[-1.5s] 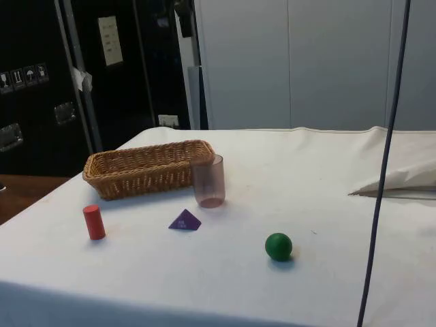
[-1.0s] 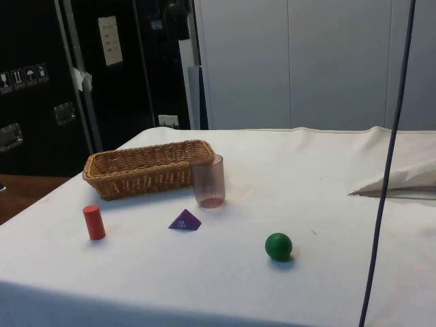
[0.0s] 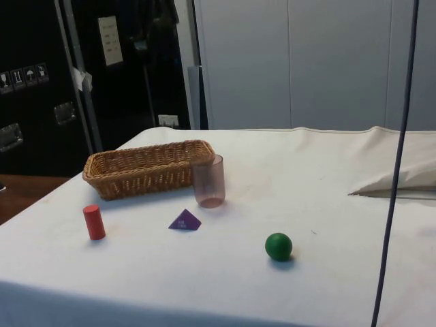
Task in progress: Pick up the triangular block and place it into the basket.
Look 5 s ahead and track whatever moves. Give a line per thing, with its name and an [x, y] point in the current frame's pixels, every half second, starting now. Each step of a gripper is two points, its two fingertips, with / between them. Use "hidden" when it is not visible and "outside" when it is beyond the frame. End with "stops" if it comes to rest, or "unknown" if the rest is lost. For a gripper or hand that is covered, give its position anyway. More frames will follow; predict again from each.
black robot gripper: [152, 74]/[170, 59] [148, 95]/[168, 76] [145, 116]/[165, 94] [141, 137]/[163, 111] [148, 162]/[169, 133] [155, 186]/[175, 156] [162, 208]/[182, 176] [170, 217]/[190, 187] [169, 225]/[190, 196] [168, 233]/[190, 204] [169, 237]/[191, 208]

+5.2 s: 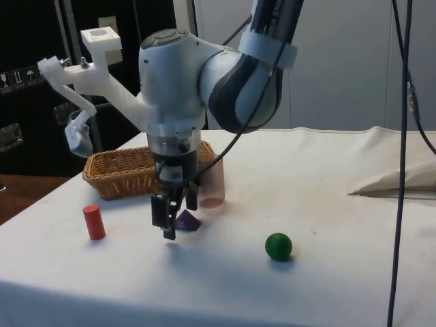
purple triangular block: [185, 221] [185, 221] [185, 221] [181, 225] [177, 217] [168, 188] [155, 163] [146, 143] [142, 134] [143, 142] [149, 153]
black robot gripper: [170, 238]/[192, 208] [169, 235]/[192, 206] [169, 232]/[193, 204] [178, 225]/[185, 217] [174, 217]/[181, 209] [166, 188]/[173, 181] [153, 163]/[160, 157] [144, 144]/[152, 138] [139, 134]/[147, 128] [141, 142]/[148, 137] [142, 152]/[153, 144]

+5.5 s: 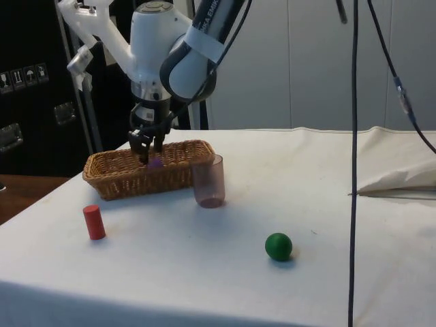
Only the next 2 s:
black robot gripper: [144, 162]/[158, 151] [138, 163]/[163, 144] [137, 147]/[162, 130] [136, 131]/[161, 116] [135, 119]/[161, 104]

